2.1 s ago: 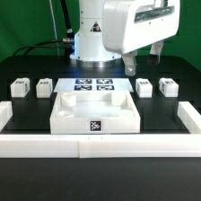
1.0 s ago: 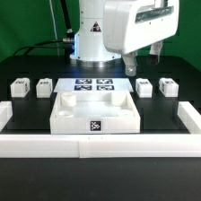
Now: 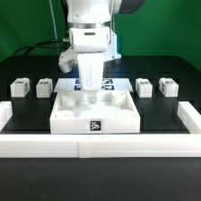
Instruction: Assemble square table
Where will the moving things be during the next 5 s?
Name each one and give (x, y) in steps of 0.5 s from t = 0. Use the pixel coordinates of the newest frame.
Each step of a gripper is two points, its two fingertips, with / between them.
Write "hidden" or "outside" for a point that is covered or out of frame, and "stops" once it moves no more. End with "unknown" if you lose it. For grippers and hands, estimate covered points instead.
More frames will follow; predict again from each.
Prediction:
white square tabletop: (95, 112) (95, 113) (95, 114) (103, 115) (140, 122) (147, 122) stops
gripper: (92, 102)/(92, 91) (90, 102)/(90, 96) (90, 99)/(90, 99) (97, 100)/(97, 100) (127, 108)/(127, 107) (136, 108)/(135, 107) (136, 112)/(133, 104) (136, 114)/(133, 102) (140, 101)/(140, 91) (161, 81)/(173, 74) (164, 80)/(184, 74)

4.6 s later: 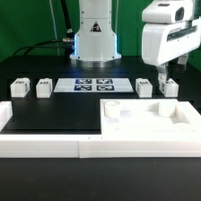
white table leg with markers: (169, 87) (169, 87) (169, 87) (169, 87) (169, 87) (169, 87) (169, 87) (170, 87) (169, 82) (166, 58) (170, 50)
gripper: (165, 80)/(179, 73) (163, 80)/(185, 74) (161, 81)/(188, 78) (166, 79)/(192, 77) (164, 79)/(189, 78) (162, 83)/(186, 81) (160, 86)/(184, 84) (167, 85)/(177, 85) (166, 84)/(177, 83) (162, 54)/(173, 52) (163, 50)/(176, 48)

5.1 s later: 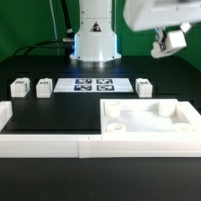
white table leg with markers: (170, 44) (171, 47) (185, 73) (186, 78) (187, 88) (190, 100) (188, 100) (187, 101) (186, 105) (187, 107) (187, 108)
gripper: (163, 44)/(176, 42) (163, 41)/(177, 40) (173, 63)/(188, 61) (174, 71)/(190, 70) (181, 85)/(196, 83) (181, 91)/(196, 89) (181, 91)/(196, 89) (177, 93)/(192, 91) (176, 94)/(191, 92) (177, 100)/(192, 98) (169, 101)/(199, 97)

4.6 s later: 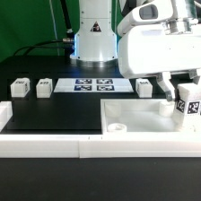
gripper: (177, 100)/(192, 98) (169, 101)/(199, 97) (168, 101)/(199, 97) (172, 93)/outside (175, 101)/outside (180, 102)/outside (181, 102)/(199, 101) (178, 104)/(196, 106) (179, 104)/(193, 108) (173, 102)/outside (170, 105)/outside

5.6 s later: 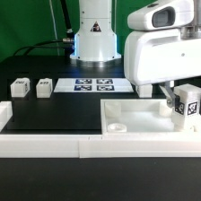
gripper: (177, 106)/outside (178, 105)/(197, 104) (173, 104)/(190, 107) (177, 101)/(186, 107) (170, 98)/(199, 107) (167, 100)/outside (178, 101)/outside (181, 101)/(198, 105) (188, 103)/(194, 108) (178, 103)/outside (171, 104)/outside

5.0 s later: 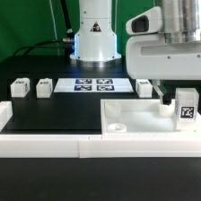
gripper: (171, 104)/outside (171, 107)/outside (177, 105)/(194, 108) (185, 104)/(190, 109) (175, 104)/(199, 111) (169, 105)/outside (174, 106)/outside (176, 105)/(192, 108) (179, 104)/(187, 109) (187, 103)/(185, 109) (186, 102)/(183, 111)

